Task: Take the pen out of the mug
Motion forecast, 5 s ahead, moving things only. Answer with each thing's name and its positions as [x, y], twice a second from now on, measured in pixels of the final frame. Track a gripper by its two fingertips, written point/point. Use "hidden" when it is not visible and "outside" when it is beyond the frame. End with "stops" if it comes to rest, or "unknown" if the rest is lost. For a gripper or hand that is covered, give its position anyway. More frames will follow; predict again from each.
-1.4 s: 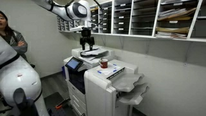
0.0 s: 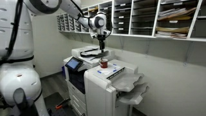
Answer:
orange and black pen: [103, 63] [103, 63] [103, 63] [103, 63] [103, 63] [103, 63] [103, 61] [104, 57] [104, 58] [105, 64] [106, 67]
gripper: [103, 53]/[101, 50] [103, 55]/[104, 52] [102, 57]/[105, 55] [101, 58]/[104, 58] [101, 59]/[104, 58] [101, 60]/[104, 60] [102, 62]/[103, 62] [103, 59]/[104, 58] [102, 52]/[102, 52] [105, 63]/[105, 62] [104, 68]/[104, 67]

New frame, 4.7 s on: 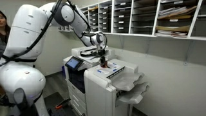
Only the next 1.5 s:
gripper: [104, 67]/[104, 66] [106, 66]/[105, 65] [102, 65]/[102, 62] [100, 57]/[102, 53]

